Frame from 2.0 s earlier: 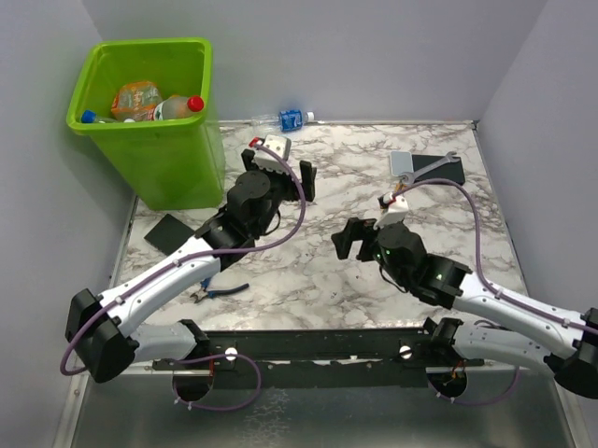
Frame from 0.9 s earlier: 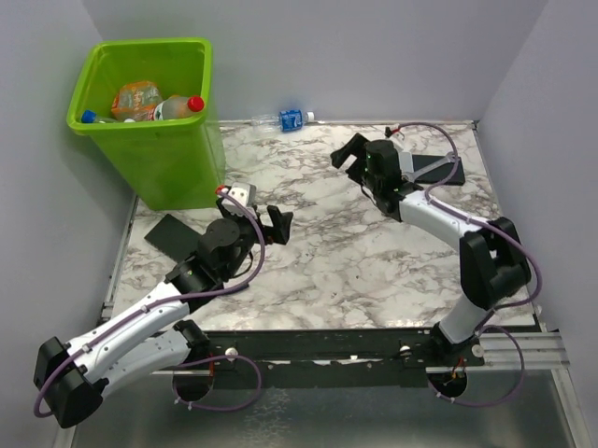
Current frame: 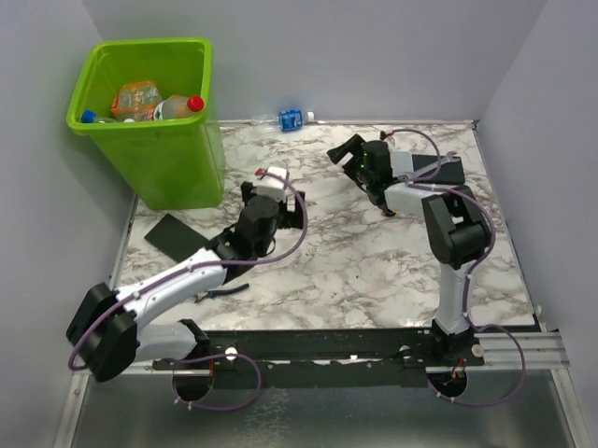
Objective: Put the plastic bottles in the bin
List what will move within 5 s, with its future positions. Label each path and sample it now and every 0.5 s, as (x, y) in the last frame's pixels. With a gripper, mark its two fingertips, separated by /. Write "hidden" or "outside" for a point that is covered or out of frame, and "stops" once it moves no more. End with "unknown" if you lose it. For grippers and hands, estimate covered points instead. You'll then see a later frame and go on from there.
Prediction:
robot's left gripper: (267, 196)/(301, 202) (290, 147)/(318, 135) (287, 136)/(299, 114) (282, 140)/(289, 117) (269, 130)/(270, 111) (266, 127)/(266, 115) (265, 131)/(265, 129) (267, 128)/(267, 109) (274, 116)/(273, 96) (274, 120)/(273, 99) (274, 127)/(275, 105)
robot's right gripper: (329, 152)/(346, 167) (368, 176)/(386, 190) (379, 209)/(400, 217) (371, 227)/(394, 232) (370, 227)/(394, 232) (368, 229)/(393, 234) (370, 228)/(394, 232) (369, 228)/(393, 233) (365, 229)/(389, 235) stops

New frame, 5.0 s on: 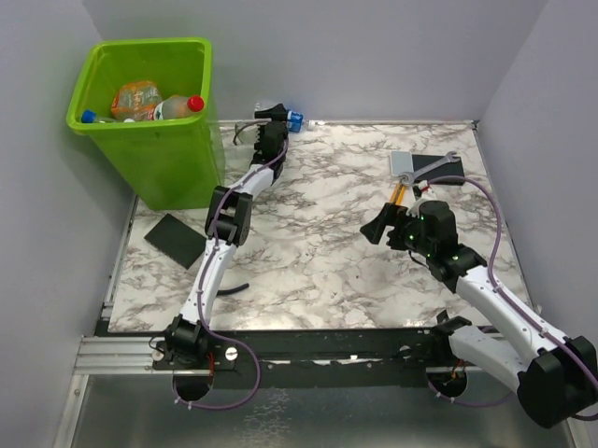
clear bottle with blue label: (285, 119) (285, 117) (283, 125) (281, 146) (297, 174) (299, 184) (307, 180) (311, 179) (343, 174) (352, 190) (352, 212)
robot's left gripper: (273, 128)/(275, 107) (272, 123)/(272, 111) (271, 126)/(270, 117) (274, 148)/(275, 139) (287, 178)/(289, 170) (291, 189)/(291, 184) (298, 184)/(298, 179) (303, 182)/(302, 178) (264, 173)/(291, 176) (336, 208)/(342, 244) (360, 199)/(354, 230)
robot's right gripper: (362, 229)/(387, 233) (361, 229)/(387, 234) (362, 227)/(387, 231) (369, 212)/(393, 214) (371, 215)/(393, 212) (364, 216)/(370, 209) (354, 208)/(361, 203) (345, 206)/(346, 204) (379, 201)/(383, 198) (391, 231)/(399, 229) (386, 235)/(393, 233)

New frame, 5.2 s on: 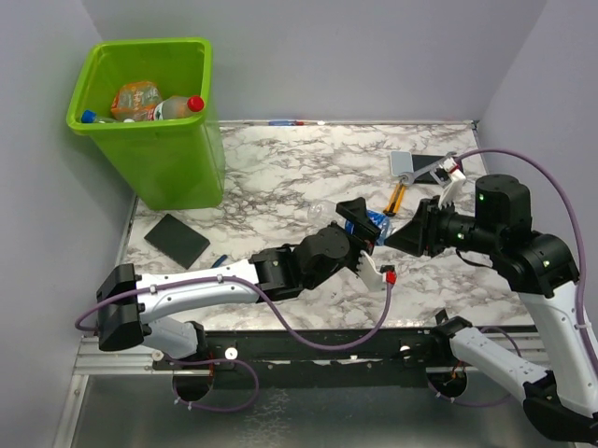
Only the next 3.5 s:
clear bottle with blue label: (352, 221) (353, 215) (324, 152) (190, 58) hidden (178, 89) (155, 94) (141, 92)
robot's left gripper: (364, 202)/(357, 231) (367, 198)/(366, 217) (314, 141)/(329, 159) (196, 64)/(222, 62) (125, 62)/(145, 47) (118, 55)/(151, 25) (212, 94)/(254, 84) (274, 176)/(311, 177)
robot's right gripper: (386, 241)/(393, 238) (378, 240)/(399, 229) (413, 238)/(427, 207) (401, 233)/(417, 213) (396, 230)/(412, 212) (388, 228)/(403, 213) (383, 215)/(403, 209) (391, 206)/(417, 213)

